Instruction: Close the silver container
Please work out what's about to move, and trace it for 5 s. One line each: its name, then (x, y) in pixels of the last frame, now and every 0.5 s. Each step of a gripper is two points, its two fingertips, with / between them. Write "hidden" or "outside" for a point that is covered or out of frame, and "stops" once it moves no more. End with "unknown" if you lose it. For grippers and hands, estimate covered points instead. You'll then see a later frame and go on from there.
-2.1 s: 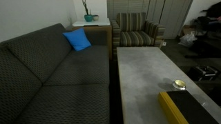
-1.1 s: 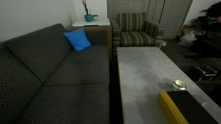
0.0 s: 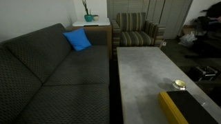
gripper: outside outside outside outside outside outside outside outside/(213, 98) (217, 104)/(206, 108) (214, 105)/(202, 109) (213, 106)/(200, 108)

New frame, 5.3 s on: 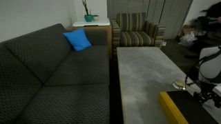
silver lid: (200, 100) (200, 100) (200, 100) (198, 100) (197, 99) (196, 99) (196, 98) (200, 93) (200, 83) (192, 80) (186, 79)
gripper: (216, 106)/(201, 109) (216, 107)/(200, 109) (211, 100)/(196, 100) (201, 97)/(188, 97) (202, 97)/(189, 98) (199, 97)/(188, 98) (198, 97)/(189, 98) (203, 92)/(194, 93) (204, 82)/(194, 84) (194, 77)/(186, 80) (187, 76)/(181, 79)

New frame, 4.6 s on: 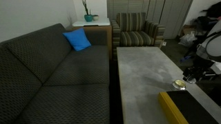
silver lid: (191, 80) (185, 79) (184, 80) (183, 81) (184, 80) (185, 77) (185, 77) (183, 79) (181, 82) (181, 83) (182, 83)
gripper: (192, 78)/(185, 80) (187, 76)/(180, 79) (186, 79)/(180, 81) (185, 79)/(179, 81) (185, 79)/(179, 81) (187, 77)/(181, 79) (186, 75)/(181, 77) (183, 79)/(178, 82) (182, 79)/(177, 82) (184, 81)/(177, 83) (187, 80)/(180, 82)

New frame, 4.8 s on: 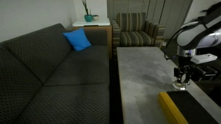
silver lid: (183, 82) (181, 83) (179, 83) (178, 83) (178, 84) (180, 84) (180, 84) stops
gripper: (187, 80)/(180, 83) (185, 81)/(177, 82) (183, 81)/(176, 82) (182, 81)/(175, 82) (182, 81)/(175, 82) (185, 81)/(177, 82) (185, 82)/(176, 83) (184, 83)/(175, 84) stops

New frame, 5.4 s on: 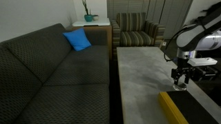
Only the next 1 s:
gripper: (186, 83)/(176, 84) (187, 82)/(176, 84) (187, 74)/(176, 77)

